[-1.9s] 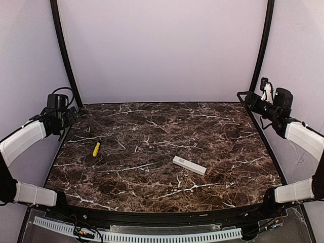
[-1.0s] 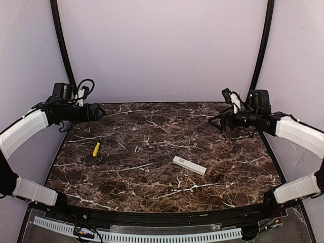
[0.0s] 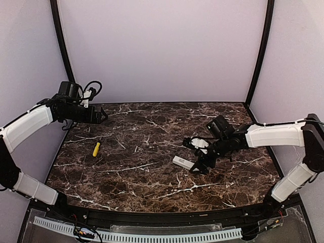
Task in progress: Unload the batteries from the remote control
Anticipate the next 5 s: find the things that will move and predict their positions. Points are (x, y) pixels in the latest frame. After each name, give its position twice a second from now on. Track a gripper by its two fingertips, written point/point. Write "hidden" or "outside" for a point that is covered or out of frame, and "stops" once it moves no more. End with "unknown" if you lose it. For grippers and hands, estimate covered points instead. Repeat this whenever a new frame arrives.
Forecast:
white remote control: (189, 166) (189, 166) (189, 166) (189, 166) (186, 165) (177, 158) (175, 151) (173, 144) (171, 135) (167, 130) (161, 133)
white battery cover: (190, 165) (190, 165) (190, 165) (190, 165) (186, 164) (178, 157) (176, 150) (174, 142) (172, 133) (168, 128) (162, 132)
robot's left gripper: (93, 117)/(108, 118) (93, 118)/(107, 118) (93, 118)/(107, 118) (93, 118)/(107, 118) (93, 118)/(107, 119) (103, 119)/(115, 121) (111, 119)/(119, 123) (119, 117)/(126, 123) (138, 115)/(141, 125) (143, 121)/(145, 131) (145, 125)/(146, 137)
robot's right gripper: (190, 172)/(195, 155) (192, 177)/(196, 161) (194, 175)/(196, 163) (195, 172)/(196, 167) (192, 171)/(193, 166) (184, 166)/(184, 161) (182, 163)/(182, 157) (181, 153)/(181, 148) (177, 144)/(176, 138) (174, 140)/(172, 134) (168, 144)/(166, 138)

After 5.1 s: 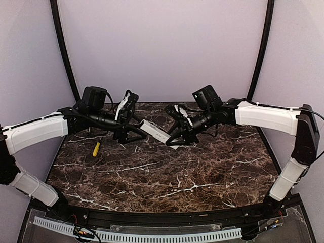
white remote control: (160, 135) (160, 138) (159, 140) (159, 140) (159, 139) (159, 139) (158, 138) (155, 133) (156, 131) (162, 129) (164, 126)
white battery cover: (161, 133) (161, 136) (160, 138) (160, 138) (160, 138) (160, 137) (158, 136) (156, 131) (156, 129) (162, 127) (164, 124)
robot's left gripper: (145, 126)/(146, 137) (147, 127)/(147, 137) (147, 130)/(147, 135) (147, 128)/(147, 138) (147, 129)/(147, 137) (147, 131)/(147, 135) (144, 132)/(144, 137) (142, 126)/(143, 131) (144, 125)/(146, 131) (148, 125)/(150, 131) (151, 124)/(153, 130)
robot's right gripper: (166, 144)/(165, 139) (166, 148)/(165, 143) (166, 148)/(164, 143) (166, 148)/(165, 143) (166, 148)/(165, 142) (166, 147)/(165, 142) (167, 145)/(168, 131) (179, 126)/(187, 121) (191, 118)/(199, 117) (194, 119)/(200, 121) (194, 117)/(199, 125)

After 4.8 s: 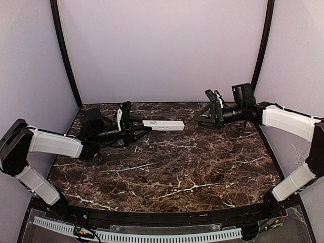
white remote control: (163, 126) (166, 127) (168, 128) stops
white battery cover: (163, 124) (166, 125) (168, 126) stops
robot's left gripper: (149, 123)/(151, 128) (152, 124)/(153, 129) (154, 125)/(154, 131) stops
robot's right gripper: (194, 118)/(199, 124) (191, 119)/(196, 129) (180, 123)/(182, 132) (177, 124)/(177, 129) (178, 123)/(178, 128) (178, 124)/(178, 128) (177, 123)/(177, 133) (177, 126)/(177, 132) (177, 125)/(177, 130) (178, 123)/(177, 132) (178, 124)/(179, 138)

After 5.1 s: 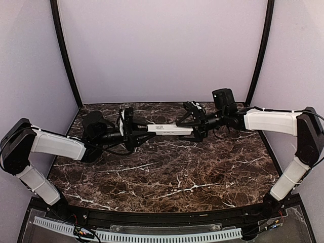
robot's right gripper: (177, 125)/(179, 139) (176, 125)/(180, 137) (178, 130)/(180, 135) (180, 127)/(181, 131) (182, 127)/(183, 135) (191, 121)/(192, 131) (194, 121)/(195, 129) (194, 122)/(195, 129) (194, 123)/(194, 129) (194, 124)/(194, 128) (193, 123)/(194, 126)

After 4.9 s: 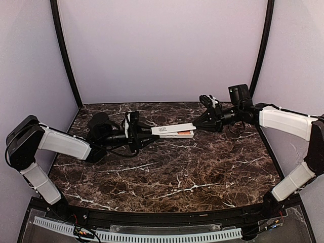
white remote control: (173, 133) (172, 134) (172, 134) (170, 135) (168, 135) (166, 136) (163, 135) (160, 137) (159, 138) stops
white battery cover: (174, 129) (173, 128) (173, 129) (179, 120) (185, 112) (192, 104) (207, 104) (206, 122) (206, 126) (206, 132) (206, 132)
robot's left gripper: (158, 130)/(159, 136) (158, 131)/(159, 137) (158, 131)/(159, 137) (158, 130)/(159, 137) (157, 131)/(158, 137) (151, 133)/(152, 139) (149, 133)/(151, 139) (147, 135)/(149, 141) (146, 135)/(148, 141) stops
robot's right gripper: (194, 124)/(194, 126) (191, 125)/(191, 126) (191, 126)/(191, 126) (192, 121)/(192, 122) (195, 111)/(195, 111) (204, 103)/(205, 103) (211, 103)/(212, 103) (210, 120)/(210, 119) (205, 126)/(208, 122) (200, 132)/(205, 127) (194, 128)/(200, 123)

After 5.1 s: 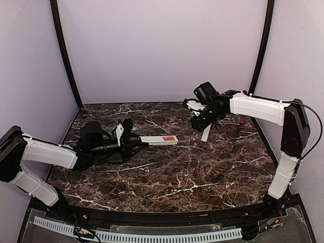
white remote control: (158, 140) (162, 152) (168, 158) (171, 162) (171, 164) stops
robot's left gripper: (145, 138)/(148, 144) (151, 149)/(152, 154) (158, 154)/(159, 159) (160, 159)/(162, 164) (161, 159)/(162, 165) (158, 163)/(159, 171) (156, 158)/(159, 170) (137, 136)/(149, 150) (96, 135)/(113, 136) (91, 144)/(103, 145) (93, 144)/(101, 145)
robot's right gripper: (194, 127)/(200, 122) (199, 125)/(210, 120) (199, 123)/(214, 118) (198, 124)/(213, 119) (198, 125)/(213, 120) (198, 126)/(212, 122) (197, 126)/(212, 122) (195, 124)/(209, 120) (193, 124)/(207, 120) (193, 128)/(207, 124) (194, 128)/(207, 124)

